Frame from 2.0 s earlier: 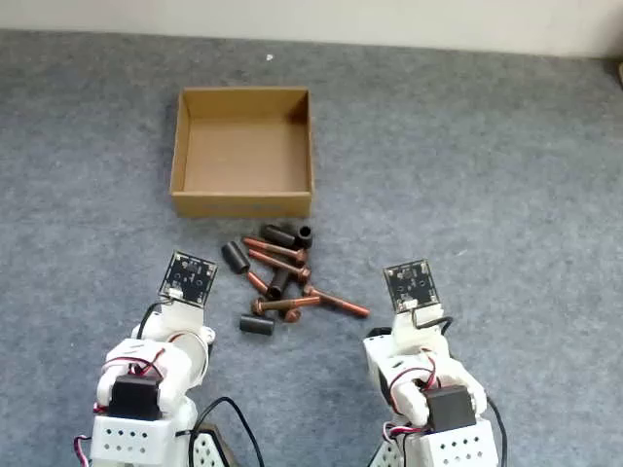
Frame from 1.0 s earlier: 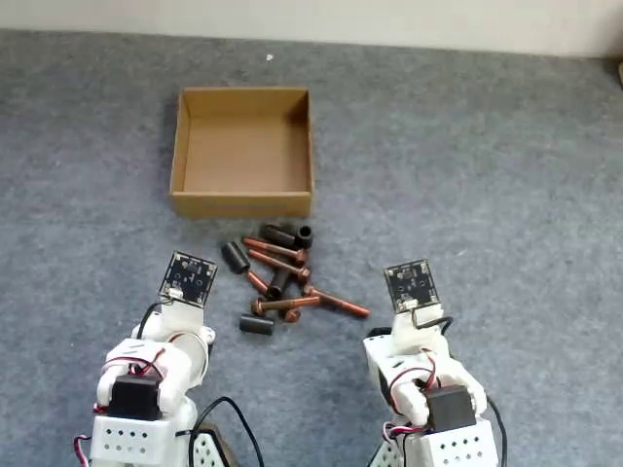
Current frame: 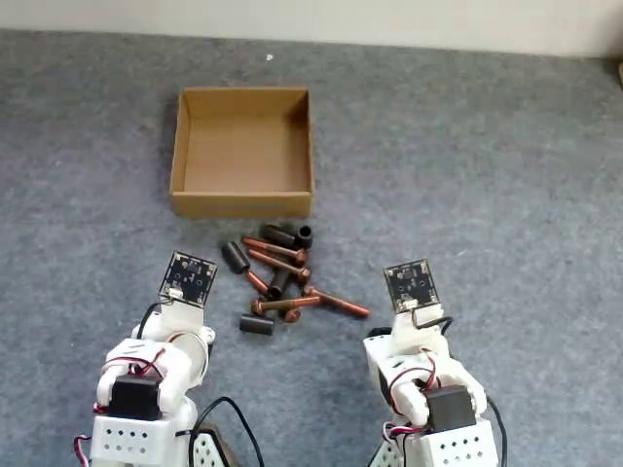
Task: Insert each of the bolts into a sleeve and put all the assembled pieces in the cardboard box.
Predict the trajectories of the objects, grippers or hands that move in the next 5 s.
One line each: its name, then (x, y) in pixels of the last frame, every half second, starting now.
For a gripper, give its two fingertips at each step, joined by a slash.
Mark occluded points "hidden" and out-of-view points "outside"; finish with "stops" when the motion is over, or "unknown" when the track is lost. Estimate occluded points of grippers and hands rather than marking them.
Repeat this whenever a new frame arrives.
black sleeve: (257, 325) (257, 325) (257, 325) (257, 325) (257, 325) (257, 325) (257, 327) (255, 336) (254, 340) stops
left gripper: (190, 341)/(198, 342) (176, 336)/(184, 338) (154, 329)/(162, 329) (137, 328)/(145, 328) stops
right gripper: (391, 340)/(399, 338) (399, 334)/(407, 332) (399, 312)/(408, 308) (355, 286)/(367, 279) (307, 268)/(326, 258) (272, 277)/(297, 267) (265, 282)/(293, 276) (272, 286)/(294, 280) (319, 286)/(339, 279) (379, 284)/(398, 278) (378, 290)/(398, 284)

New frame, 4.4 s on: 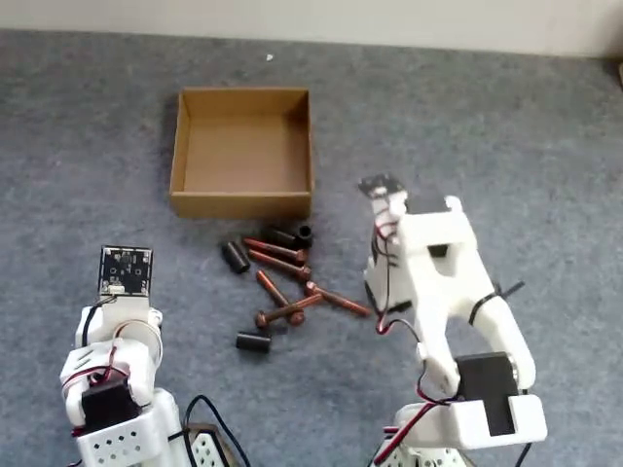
left gripper: (137, 328)/(145, 328) (137, 328)/(145, 328) (137, 328)/(145, 328) (150, 315)/(158, 318) (171, 295)/(179, 301) (212, 268)/(222, 281) (259, 256)/(266, 278) (272, 251)/(275, 273) (275, 248)/(276, 270) (278, 255)/(277, 274) (280, 262)/(278, 278)
right gripper: (379, 283)/(398, 276) (378, 289)/(398, 282) (378, 295)/(397, 288) (393, 300)/(413, 296) (419, 305)/(439, 306) (435, 307)/(456, 311) (440, 306)/(460, 310) stops

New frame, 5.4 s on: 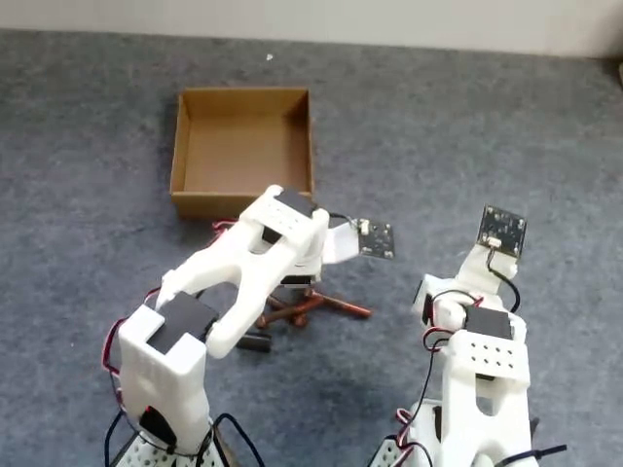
black sleeve: hidden hidden hidden hidden (305, 266) (278, 287) (278, 286) (278, 286) (279, 285) (283, 285) (284, 285)
copper bolt: hidden hidden hidden hidden (210, 226) (232, 229) (266, 246) (267, 247) (262, 246) (265, 253) (274, 260)
left gripper: (284, 265)/(282, 275) (253, 232)/(259, 241) (228, 226)/(239, 229) (204, 220)/(219, 216) (191, 213)/(209, 204) (213, 217)/(231, 207) (250, 230)/(268, 224) (251, 231)/(270, 223) (246, 232)/(265, 224) (250, 240)/(270, 234) (260, 246)/(280, 242)
right gripper: (440, 306)/(460, 310) (440, 306)/(460, 310) (390, 286)/(413, 286) (340, 267)/(365, 261) (291, 271)/(315, 259) (266, 293)/(288, 275) (267, 294)/(287, 273) (266, 293)/(287, 273) (267, 292)/(288, 272) (271, 292)/(291, 272) (273, 294)/(292, 271)

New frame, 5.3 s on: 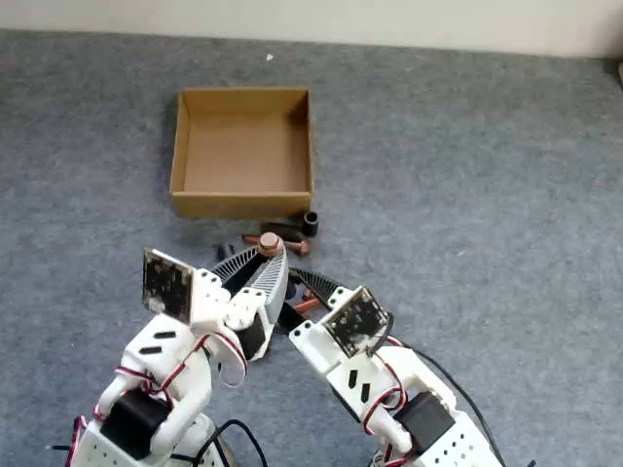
black sleeve: (284, 284) (282, 286) (300, 276) (321, 268) (318, 242) (293, 184) (270, 162) hidden (281, 182) stops
copper bolt: (278, 265) (278, 278) (301, 279) (322, 272) (319, 245) (295, 187) (272, 167) hidden (279, 185) stops
left gripper: (265, 251)/(284, 247) (265, 266)/(286, 263) (201, 273)/(231, 281) (151, 277)/(161, 279) (146, 299)/(156, 296) (143, 298)/(153, 294) stops
right gripper: (274, 294)/(292, 270) (273, 294)/(291, 272) (289, 280)/(311, 261) (308, 269)/(332, 255) (304, 243)/(328, 230) (279, 185)/(304, 174) (260, 162)/(285, 153) (272, 168)/(306, 155) (286, 221)/(313, 208) (272, 273)/(294, 254) (258, 324)/(275, 301)

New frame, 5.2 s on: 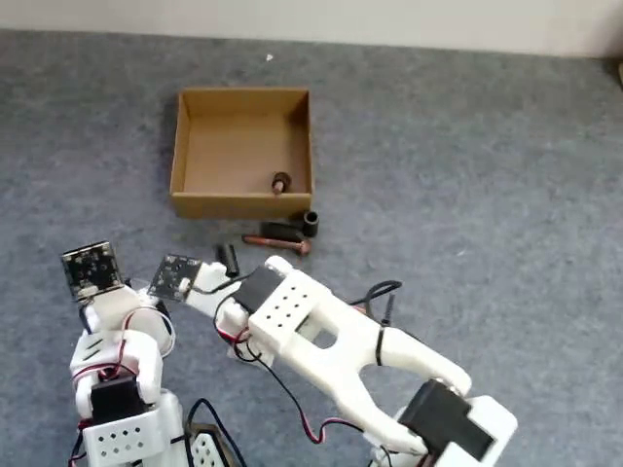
left gripper: (139, 299)/(149, 295) (130, 301)/(139, 296) (127, 302)/(137, 297) (131, 300)/(141, 296) (142, 298)/(152, 294) (168, 290)/(182, 284) (194, 282)/(212, 274) (224, 282)/(247, 272) (249, 297)/(277, 286) (255, 309)/(285, 299) (255, 312)/(288, 305)
right gripper: (252, 344)/(267, 319) (250, 350)/(261, 327) (254, 341)/(262, 322) (283, 309)/(295, 293) (351, 290)/(369, 279) (366, 283)/(386, 276) (382, 276)/(403, 272) (396, 271)/(417, 268) (403, 269)/(424, 267) stops

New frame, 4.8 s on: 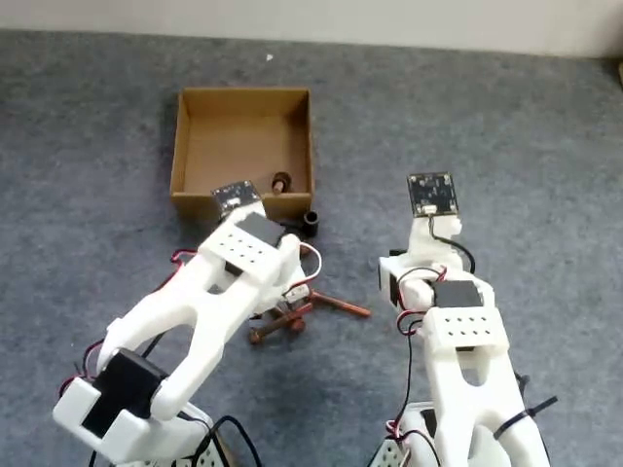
black sleeve: hidden hidden hidden hidden hidden hidden hidden hidden hidden (395, 245) (371, 242)
copper bolt: (275, 308) (275, 308) (275, 308) (275, 308) (276, 308) (276, 306) hidden hidden hidden hidden (213, 222)
left gripper: (256, 312)/(288, 304) (253, 310)/(288, 307) (253, 301)/(274, 308) (252, 291)/(259, 310) (256, 286)/(251, 311) (275, 298)/(270, 313) (279, 299)/(276, 310) (261, 281)/(262, 292) (223, 253)/(230, 262) (203, 231)/(217, 233) (203, 213)/(223, 211)
right gripper: (403, 269)/(424, 267) (414, 268)/(435, 267) (415, 268)/(436, 267) (416, 268)/(437, 267) (416, 268)/(438, 267) (416, 268)/(437, 267) (417, 268)/(439, 267) (419, 268)/(440, 267) (410, 259)/(432, 259) (384, 249)/(408, 248) (357, 246)/(383, 242)

